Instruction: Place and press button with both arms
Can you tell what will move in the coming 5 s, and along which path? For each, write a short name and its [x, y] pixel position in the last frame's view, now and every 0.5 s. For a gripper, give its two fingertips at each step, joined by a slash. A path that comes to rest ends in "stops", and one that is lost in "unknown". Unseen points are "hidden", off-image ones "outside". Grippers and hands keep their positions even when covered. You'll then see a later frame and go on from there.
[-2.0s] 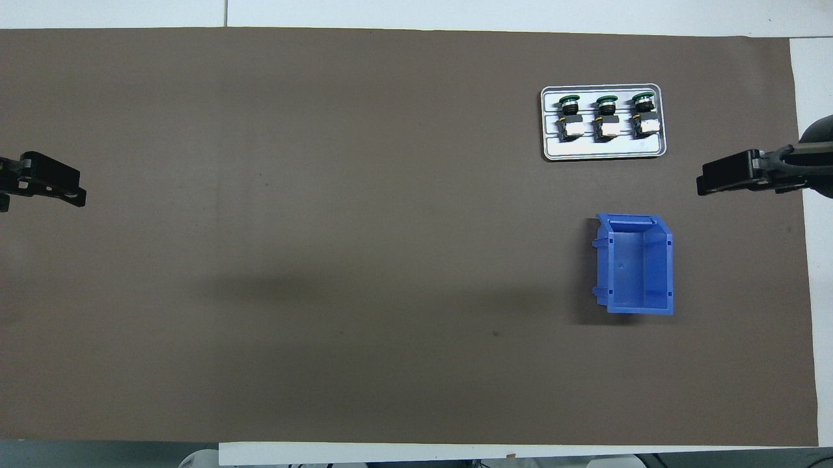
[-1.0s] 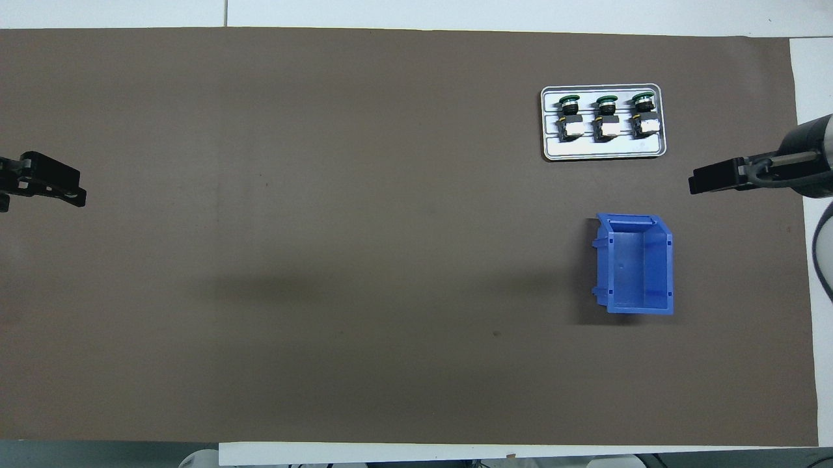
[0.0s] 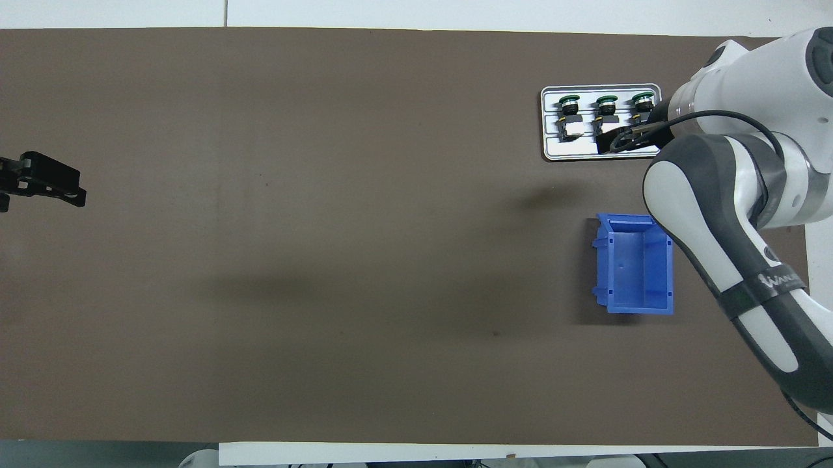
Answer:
robot's right gripper: [650, 140]/[601, 149] [645, 134]/[601, 147] [633, 100]/[589, 113] [608, 118]/[567, 125] [613, 119]/[572, 124] [600, 96]/[558, 101] [596, 103]/[555, 111] [598, 104]/[558, 112] [591, 111]/[553, 119] [581, 114]/[561, 119] [580, 114]/[561, 118]

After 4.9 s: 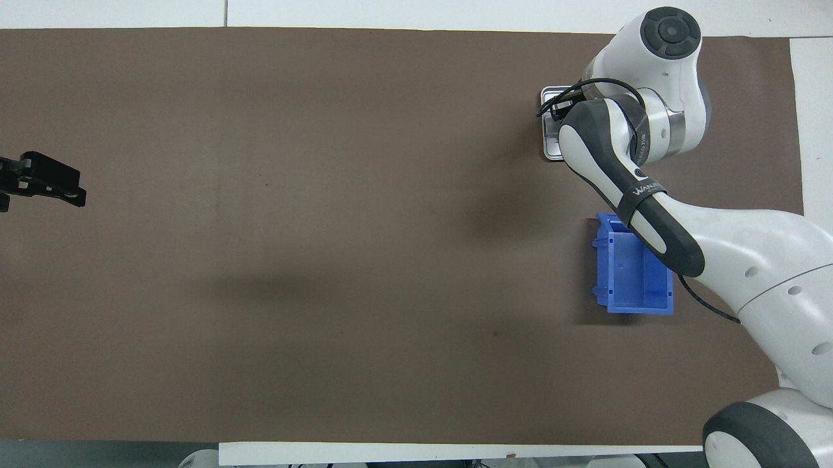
green push button: hidden hidden [576, 138] hidden hidden hidden hidden hidden hidden hidden [437, 233]
robot's left gripper: [75, 198]/[2, 203] [75, 198]/[2, 203] [75, 198]/[2, 203] [75, 198]/[2, 203] [75, 198]/[2, 203] [75, 198]/[2, 203] [75, 198]/[2, 203] [75, 198]/[2, 203] [79, 197]/[6, 202] [80, 197]/[7, 201] [100, 192]/[27, 201]
robot's right gripper: [580, 115]/[561, 119] [604, 113]/[583, 112] [594, 134]/[575, 123] [529, 153]/[516, 136] [467, 160]/[460, 139] [455, 191]/[449, 171] [429, 222]/[423, 204] [430, 230]/[425, 211] [434, 237]/[428, 219] [441, 241]/[431, 207] [473, 224]/[451, 188]

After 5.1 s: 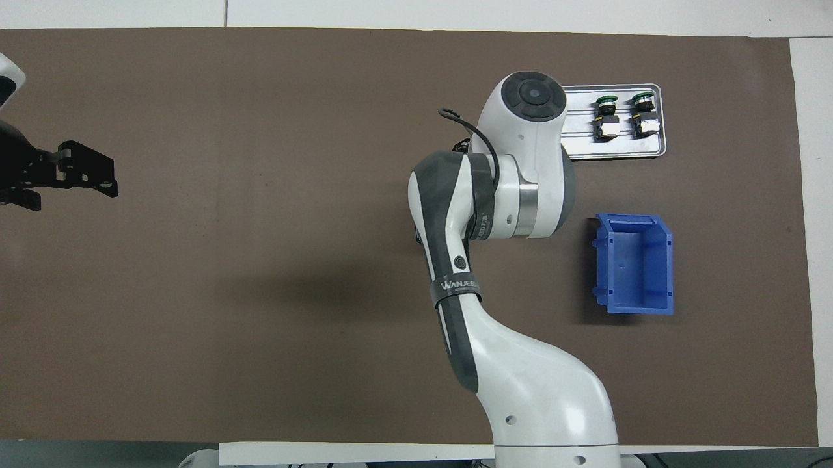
robot's left gripper: [109, 188]/[36, 202] [166, 182]/[107, 227] [263, 184]/[245, 244] [367, 194]/[366, 247] [428, 204]/[431, 249] [443, 207]/[448, 252] [442, 213]/[447, 251] [445, 222]/[447, 237] [434, 194]/[436, 210] [399, 157]/[401, 176] [352, 157]/[353, 175]
robot's right gripper: [489, 215]/[463, 179] [568, 190]/[527, 157] [665, 176]/[612, 151] [785, 181]/[722, 170] [830, 183]/[765, 177] [830, 183]/[765, 177] outside/[772, 177] outside/[771, 179] stops

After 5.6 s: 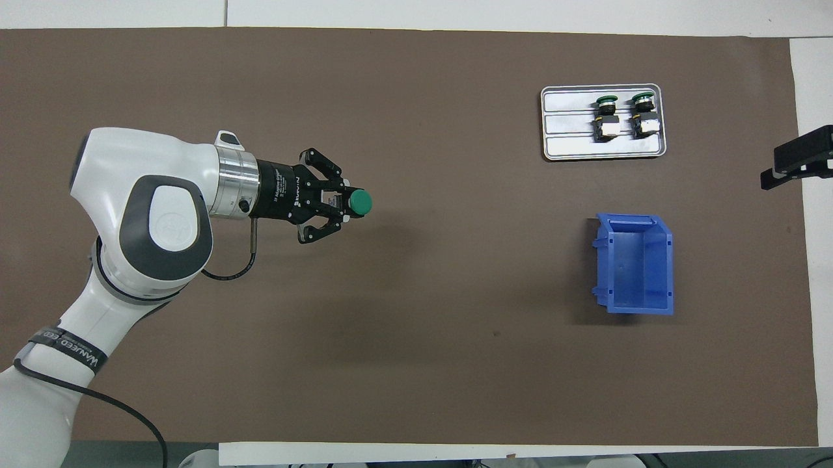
green push button: [355, 203] [362, 208] [368, 212] [376, 218] [387, 225] stops
robot's left gripper: [358, 191]/[358, 209] [355, 195]/[355, 214] [370, 194]/[372, 213] [377, 204]/[380, 222] [388, 211]/[390, 229] [390, 211]/[392, 228] [387, 213]/[389, 229] [387, 213]/[389, 230] [374, 198]/[381, 244] [366, 203]/[370, 249] [317, 198]/[313, 246]
robot's right gripper: outside/[767, 182] outside/[766, 183] outside/[766, 183] [832, 199]/[764, 183] [832, 200]/[763, 183] [832, 200]/[763, 184] outside/[764, 189] outside/[767, 203] stops

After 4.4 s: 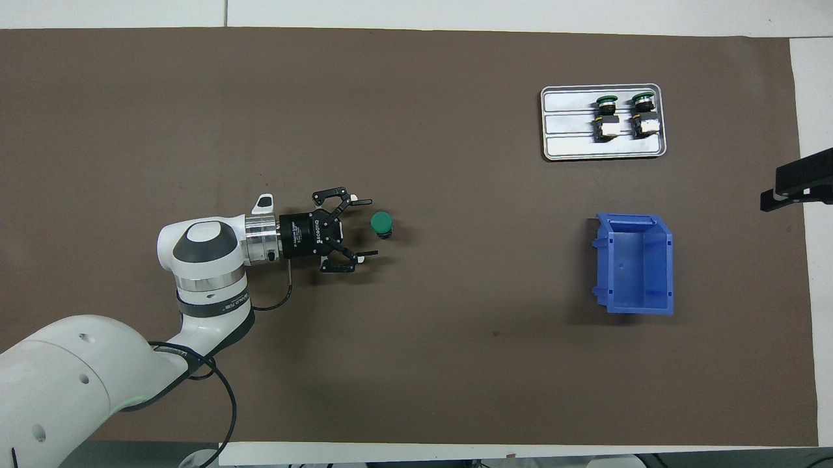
robot's left gripper: [368, 200]/[374, 246] [337, 204]/[335, 251] [294, 177]/[280, 224] [293, 160]/[267, 206] [331, 168]/[293, 209] [358, 185]/[312, 219] [365, 212]/[334, 226] [376, 229]/[373, 230] [384, 217]/[383, 217] stops
robot's right gripper: outside/[767, 203] outside/[766, 204] outside/[766, 204] outside/[766, 204] outside/[766, 204] [814, 211]/[740, 203] [819, 209]/[743, 213] [826, 214]/[748, 220] [831, 215]/[753, 219] [829, 215]/[752, 220] [823, 214]/[746, 220]

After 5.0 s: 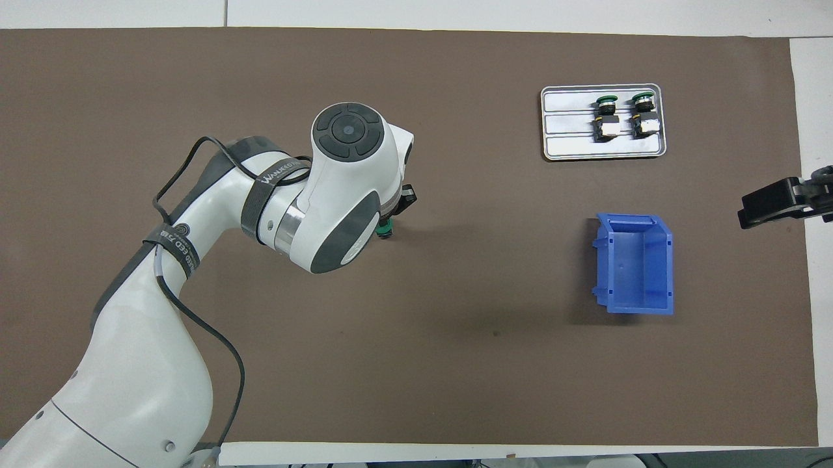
robot's left gripper: [380, 218]/[380, 218] [382, 219]/[381, 219] [382, 224]/[382, 224] [372, 211]/[371, 211] [321, 175]/[290, 195] [166, 163]/[102, 190] [58, 199]/outside [69, 208]/outside stops
robot's right gripper: [823, 214]/[746, 220] [826, 214]/[749, 220] [832, 215]/[754, 220] [829, 214]/[752, 219] [813, 207]/[737, 210] [717, 188]/[647, 187] [588, 178]/[529, 172] [498, 202]/[442, 202] [447, 203]/[396, 204] [417, 205]/[369, 207] [403, 213]/[358, 215]

